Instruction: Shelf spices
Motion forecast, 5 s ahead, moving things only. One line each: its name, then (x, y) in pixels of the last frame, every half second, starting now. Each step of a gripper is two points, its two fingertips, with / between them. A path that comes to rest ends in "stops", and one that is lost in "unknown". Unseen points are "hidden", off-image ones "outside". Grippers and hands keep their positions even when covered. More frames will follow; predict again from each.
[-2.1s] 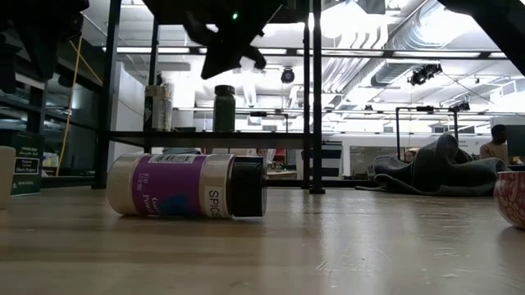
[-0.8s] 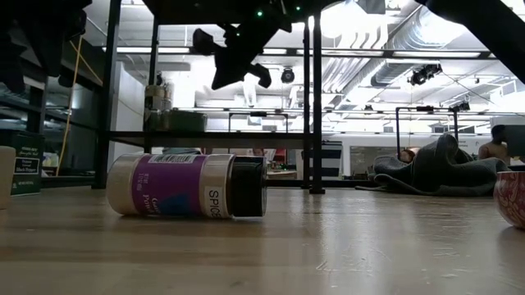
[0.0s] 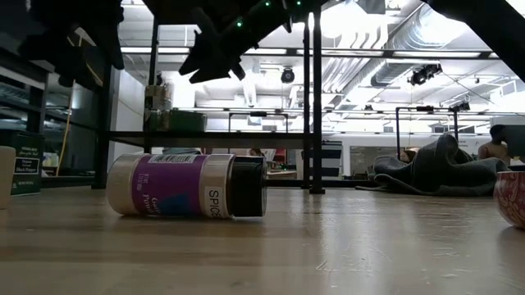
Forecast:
green spice jar: (177, 122) (177, 122) (177, 122) (177, 122) hidden hidden hidden hidden hidden (188, 77) (190, 105)
robot's left gripper: (98, 89)/(122, 71) (97, 89)/(122, 70) (114, 85)/(138, 63) (124, 99)/(149, 76) (99, 94)/(125, 68) (96, 104)/(122, 80) (92, 104)/(117, 80) (90, 104)/(114, 79) (90, 105)/(114, 80) (85, 105)/(109, 80) (51, 105)/(71, 76)
robot's right gripper: (182, 72)/(190, 80) (170, 89)/(188, 97) (175, 96)/(195, 106) (184, 116)/(204, 125) (210, 139)/(223, 143) (215, 140)/(230, 141) (218, 166)/(241, 166) (219, 185)/(242, 185) (215, 129)/(231, 132) (179, 52)/(195, 61) (177, 94)/(191, 102)

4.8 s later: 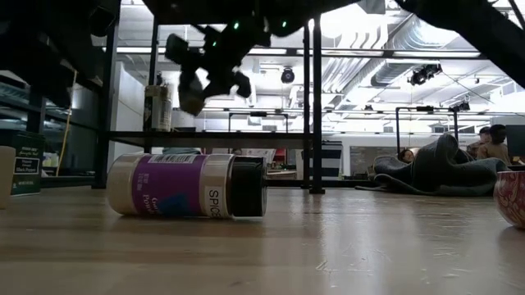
green spice jar: (191, 93) (188, 123) (187, 124) (189, 125) (195, 126) (197, 123) (195, 69) hidden hidden hidden hidden
robot's left gripper: (69, 106)/(92, 80) (35, 106)/(50, 77) (36, 107)/(51, 81) (25, 107)/(42, 79) (19, 104)/(34, 72) (30, 95)/(43, 58) (120, 32)/outside outside outside outside outside
robot's right gripper: (183, 86)/(198, 93) (178, 98)/(202, 109) (173, 107)/(199, 119) (179, 111)/(206, 121) (185, 120)/(207, 129) (192, 123)/(207, 129) (201, 70)/(215, 77) outside outside outside outside

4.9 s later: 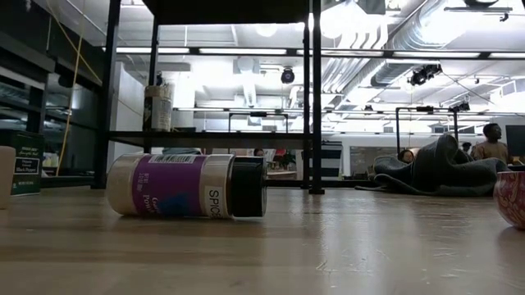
green spice jar: hidden (96, 164) (57, 179) (52, 181) (52, 181) (53, 181) (88, 148) (174, 67) (186, 95) (188, 108) (181, 109)
robot's left gripper: outside outside outside (77, 84)/(77, 58) (65, 144)/(46, 132) (53, 183)/(23, 190) (81, 177)/(78, 179) (185, 66)/(200, 59) (190, 103)/(207, 102) (185, 110)/(204, 111) (187, 89)/(206, 90)
robot's right gripper: outside outside outside outside/(259, 13) (250, 5)/(268, 19) (250, 5)/(268, 19) (256, 5)/(273, 18) outside outside stops

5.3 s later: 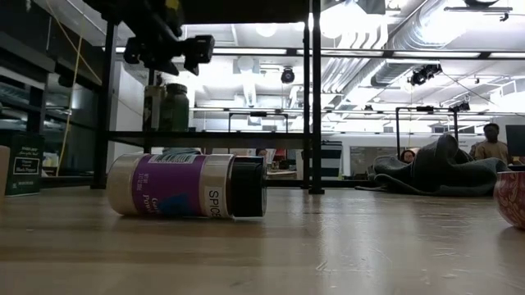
robot's left gripper: (180, 73)/(198, 73) (184, 51)/(202, 47) (165, 61)/(166, 61) (168, 96)/(168, 96) (175, 99)/(175, 99) (186, 92)/(186, 92) (195, 93)/(195, 93) (197, 88)/(197, 88) (201, 98)/(201, 98) (186, 107)/(186, 107) (185, 102)/(185, 102)

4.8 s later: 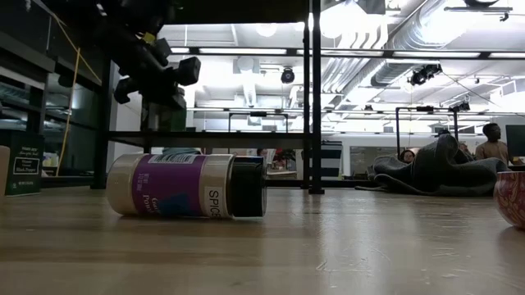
purple-labelled garlic powder jar: (187, 185) (187, 185) (187, 185) (187, 185) (187, 185) (187, 185) (192, 185) (203, 186) (208, 186) (232, 90) (195, 76)
robot's left gripper: (183, 106)/(183, 106) (204, 84)/(204, 84) (177, 48)/(177, 48) (156, 5)/outside outside (181, 34)/outside (174, 128)/(131, 99) (188, 163)/(163, 153) (187, 199)/(163, 203) (222, 116)/(218, 109) (194, 84)/(207, 77)
robot's right gripper: outside outside outside outside/(288, 13) (297, 21)/(307, 33) (328, 32)/(335, 39) (330, 28)/(336, 34) (323, 27)/(331, 33) (318, 27)/(328, 33) (320, 28)/(330, 33) (322, 29)/(333, 33)

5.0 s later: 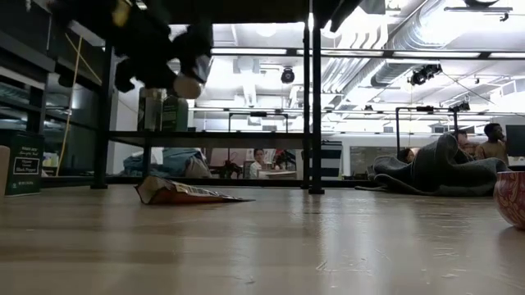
purple-labelled garlic powder jar: (192, 75) (201, 93) (207, 109) (203, 113) (201, 110) (204, 104) (204, 98) (206, 96) (214, 101) (214, 104) (214, 106)
robot's left gripper: (192, 85)/(205, 79) (213, 109)/(225, 107) (210, 118)/(223, 115) (204, 121)/(216, 119) (197, 125)/(215, 123) (202, 125)/(221, 125) (202, 121)/(221, 124) (198, 110)/(217, 109) (215, 122)/(231, 121) (213, 127)/(234, 126) (213, 91)/(234, 86)
robot's right gripper: (321, 29)/(332, 33) (305, 29)/(319, 34) (307, 30)/(321, 34) (288, 22)/(305, 27) (271, 22)/(289, 28) stops

